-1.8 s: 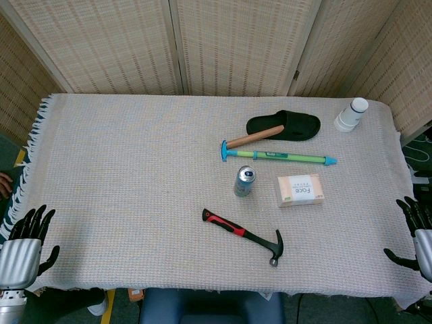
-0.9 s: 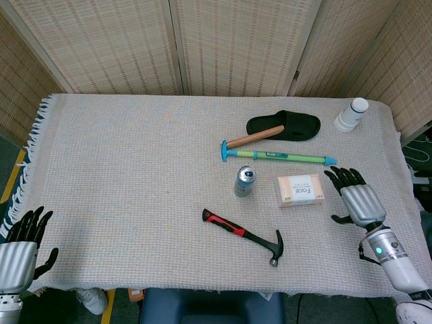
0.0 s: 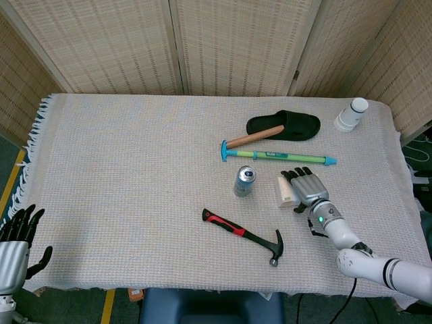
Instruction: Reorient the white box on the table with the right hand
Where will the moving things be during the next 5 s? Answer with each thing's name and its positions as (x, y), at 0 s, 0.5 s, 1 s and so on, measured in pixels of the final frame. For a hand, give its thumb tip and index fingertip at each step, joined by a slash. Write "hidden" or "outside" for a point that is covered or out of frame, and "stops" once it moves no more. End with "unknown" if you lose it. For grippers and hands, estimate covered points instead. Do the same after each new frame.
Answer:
white tissue box: (299, 190) (298, 194) (287, 182) (301, 178) (296, 188) (299, 190) (302, 191) stops
right hand: (294, 210)/(281, 172) (292, 208)/(283, 179) (278, 196)/(280, 165) (300, 188)/(308, 155) (295, 197)/(304, 167) (299, 200)/(306, 169) (302, 203)/(308, 170) (308, 206)/(312, 163) (310, 206)/(315, 158) (315, 203)/(319, 154) (315, 202)/(317, 155)

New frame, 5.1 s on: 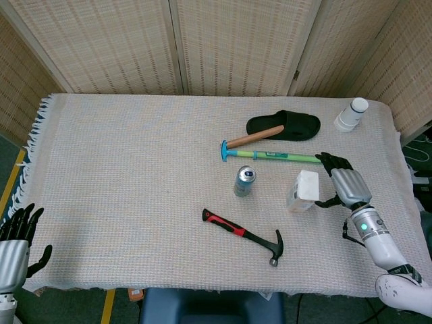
white tissue box: (303, 191) (303, 191) (303, 191) (304, 192) (301, 189) (292, 176) (290, 183) (289, 187) (292, 187) (296, 189) (296, 190)
right hand: (315, 202)/(315, 155) (308, 203)/(307, 158) (304, 205)/(301, 163) (305, 203)/(303, 169) (303, 199)/(303, 168) (303, 187)/(308, 156) (304, 192)/(308, 163) (302, 196)/(303, 168) (305, 197)/(306, 170) (308, 201)/(308, 170) (311, 207)/(310, 166)

